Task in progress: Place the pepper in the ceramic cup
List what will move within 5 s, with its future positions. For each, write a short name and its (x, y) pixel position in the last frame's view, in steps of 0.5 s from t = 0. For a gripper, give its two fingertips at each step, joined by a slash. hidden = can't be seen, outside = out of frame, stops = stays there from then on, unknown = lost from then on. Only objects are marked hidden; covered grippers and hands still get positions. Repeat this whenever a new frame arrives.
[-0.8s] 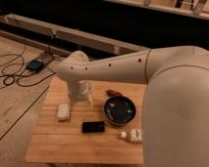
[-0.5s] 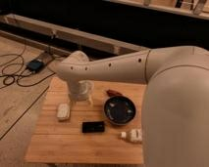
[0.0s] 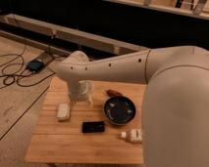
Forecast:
robot's right gripper: (72, 111)/(92, 109) (72, 111)/(92, 109) (72, 111)/(92, 109) (72, 111)/(93, 108) (83, 106)/(101, 100) (93, 101)/(108, 94) (98, 97)/(112, 90) (101, 95)/(113, 88) (102, 97)/(114, 89) (105, 97)/(117, 90) (108, 97)/(115, 93)

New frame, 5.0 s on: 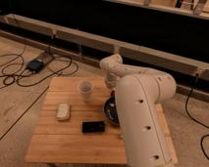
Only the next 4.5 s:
red pepper: (116, 94) (116, 92) (112, 89) (104, 86) (95, 82) (89, 81) (86, 82) (86, 82) (86, 87) (87, 88)
robot's right gripper: (108, 97)/(115, 93) (111, 93)/(112, 93) (110, 85)/(111, 85) (100, 79)/(101, 78) (89, 77)/(90, 76) (81, 76)/(81, 76) (76, 78)/(80, 75) (73, 82)/(85, 73) stops

